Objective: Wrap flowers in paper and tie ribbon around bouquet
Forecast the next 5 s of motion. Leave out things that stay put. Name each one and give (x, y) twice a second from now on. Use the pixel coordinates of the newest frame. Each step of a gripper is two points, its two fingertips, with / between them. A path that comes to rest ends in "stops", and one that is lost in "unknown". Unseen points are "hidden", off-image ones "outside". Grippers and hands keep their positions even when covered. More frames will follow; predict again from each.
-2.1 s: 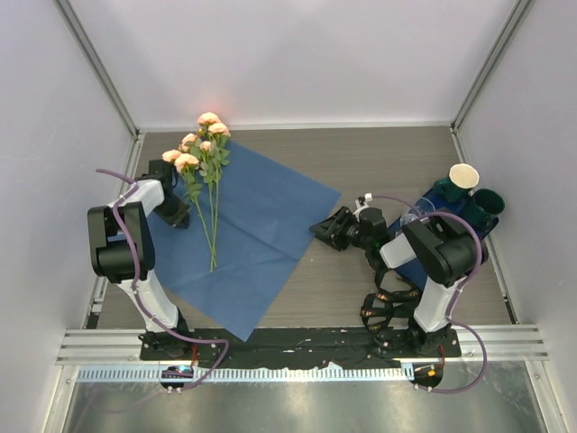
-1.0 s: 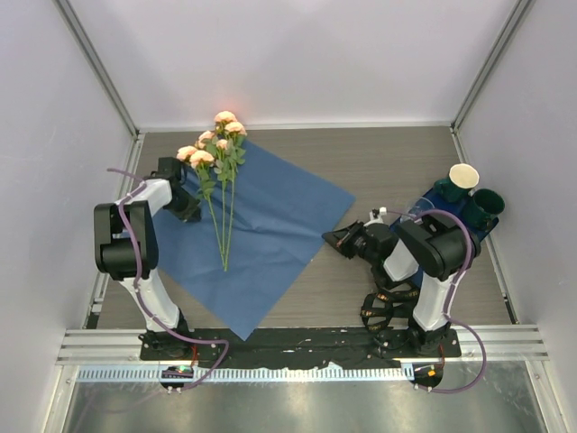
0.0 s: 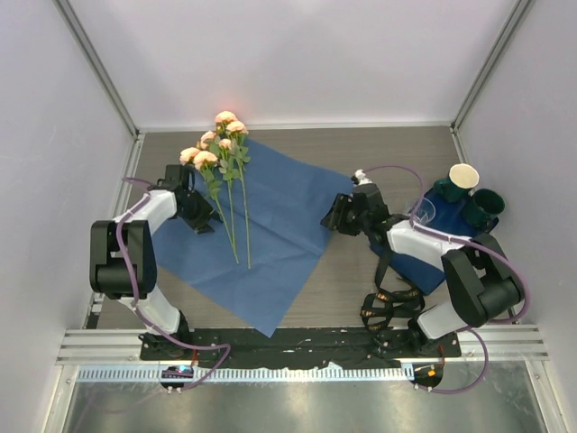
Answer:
robot's left gripper: (214, 229)/(221, 221) (231, 220)/(233, 218) (226, 225)/(237, 218) (224, 206)/(233, 203) (232, 209)/(233, 209) (233, 215)/(235, 215) (223, 218)/(243, 209) (228, 268)/(244, 253) (251, 272)/(252, 271) (252, 281)/(252, 281) (252, 281)/(253, 280)
robot's right gripper: (321, 224)/(332, 226) (301, 243)/(313, 241) (299, 242)/(310, 241) (299, 243)/(310, 242) (296, 242)/(307, 241) (294, 244)/(305, 242) (273, 307)/(280, 289) (278, 316)/(284, 299) (278, 305)/(292, 305) (267, 309)/(279, 316) (268, 296)/(280, 305)

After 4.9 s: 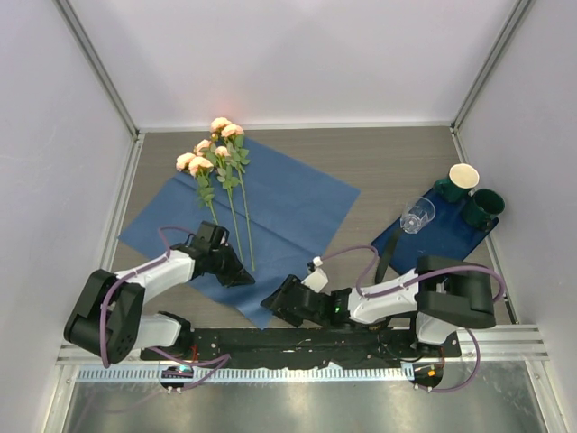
blue wrapping paper: (244, 229) (244, 229) (243, 224) (239, 216) (238, 211) (240, 210) (241, 208) stops
robot's left gripper: (253, 281)/(253, 281) (251, 280)/(251, 280) (236, 276)/(249, 267) (217, 257)/(233, 246) (213, 265)/(230, 253) (218, 264)/(233, 253) (221, 260)/(235, 250) (227, 259)/(240, 249) (233, 256)/(241, 247) (233, 249)/(236, 246) (236, 247)/(237, 245)
robot's right gripper: (263, 302)/(275, 310) (280, 282)/(292, 291) (254, 294)/(257, 297) (252, 254)/(252, 254) (246, 232)/(246, 232) (247, 224)/(247, 224) (246, 217)/(246, 217) (242, 213)/(242, 213) (246, 212)/(247, 212) (247, 211)/(248, 212) (264, 212)/(276, 214)

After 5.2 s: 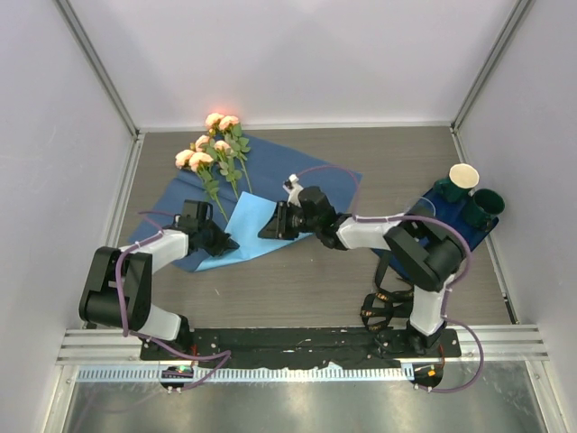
robot's left gripper: (236, 247)/(237, 245) (238, 246)/(238, 245) (238, 246)/(238, 246) (237, 246)/(237, 245) (233, 249)/(236, 246) (234, 262)/(235, 262) (214, 267)/(214, 267) (186, 284)/(189, 273) (200, 290)/(205, 266) (205, 273)/(206, 262) (205, 271)/(206, 265)
robot's right gripper: (260, 234)/(263, 234) (293, 238)/(293, 238) (342, 225)/(342, 225) (266, 222)/(268, 222) (250, 247)/(250, 247) (251, 247)/(251, 247) (251, 247)/(251, 247) (251, 248)/(251, 248) (251, 248)/(251, 248) (251, 248)/(251, 248) (240, 248)/(241, 248)

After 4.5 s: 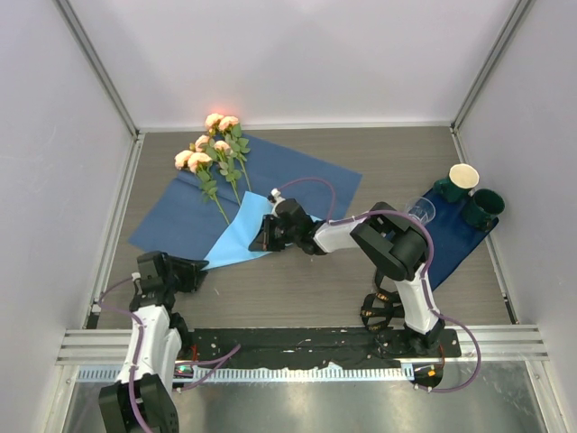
blue wrapping paper: (243, 203) (243, 203) (243, 202) (256, 197) (268, 194) (272, 194) (275, 194) (275, 194) stops
robot's left gripper: (205, 272)/(206, 262) (205, 271)/(206, 265) (205, 268)/(205, 267) (214, 241)/(214, 241) (250, 226)/(250, 226) (276, 225)/(277, 225) (279, 227)/(280, 227) (278, 226)/(280, 226) (236, 192)/(242, 187) (240, 193)/(242, 189) (239, 201)/(240, 199)
robot's right gripper: (251, 249)/(251, 249) (238, 247)/(239, 247) (236, 246)/(236, 246) (237, 246)/(237, 246) (256, 246)/(257, 246) (285, 217)/(295, 219) (275, 196)/(286, 198) (266, 196)/(266, 196) (276, 197)/(276, 197) (279, 197)/(279, 197) (283, 198)/(295, 198)

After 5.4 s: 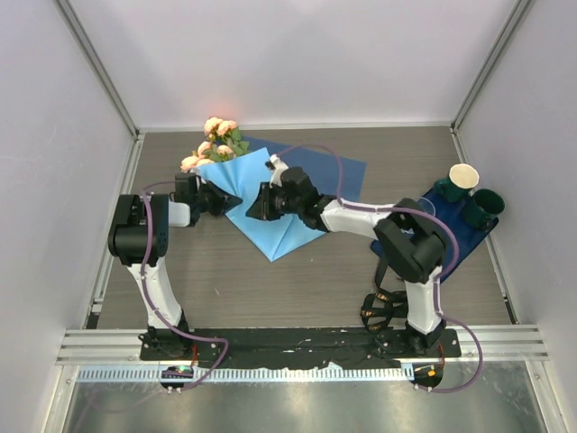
peach rose stem with wide blooms: (215, 193) (215, 194) (215, 194) (215, 194) (215, 195) (215, 194) (223, 184) (231, 180) (233, 184) stops
peach rose stem with small blooms: (230, 184) (230, 185) (230, 185) (230, 185) (230, 185) (230, 185) (233, 181) (242, 178) stops
long peach rose stem: (243, 174) (243, 174) (243, 174) (243, 174) (243, 174) (243, 174) (245, 173) (253, 171) stops
robot's left gripper: (240, 201)/(241, 200) (240, 201)/(242, 199) (240, 203)/(242, 198) (230, 200)/(235, 188) (175, 177)/(183, 156) (182, 175)/(187, 161) (192, 158)/(193, 154) (213, 146)/(214, 143) (205, 150)/(214, 134) (235, 124)/(239, 119) (251, 154)/(253, 152)
robot's right gripper: (248, 213)/(250, 213) (275, 210)/(288, 210) (281, 209)/(293, 210) (276, 192)/(276, 192) (278, 196)/(278, 196) (277, 197)/(277, 197) (279, 194)/(279, 194) (292, 203)/(292, 203) (296, 206)/(296, 206) (298, 202)/(298, 202) (297, 207)/(302, 210)

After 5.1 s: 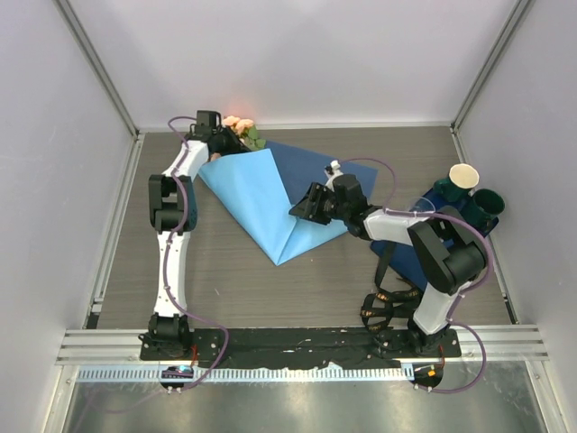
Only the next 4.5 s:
robot's left gripper: (250, 154)/(253, 152) (250, 154)/(252, 152) (248, 154)/(250, 152) (246, 151)/(250, 146) (233, 144)/(239, 137) (264, 202)/(265, 200) (263, 211)/(263, 210) (262, 215)/(263, 214) (259, 206)/(262, 202) (249, 215)/(249, 215)
robot's right gripper: (291, 212)/(301, 215) (289, 219)/(293, 220) (301, 226)/(301, 226) (306, 235)/(306, 235) (306, 237)/(306, 237) (306, 237)/(306, 237) (303, 229)/(310, 230) (277, 237)/(281, 236) (283, 252)/(283, 252) (282, 251)/(282, 251)

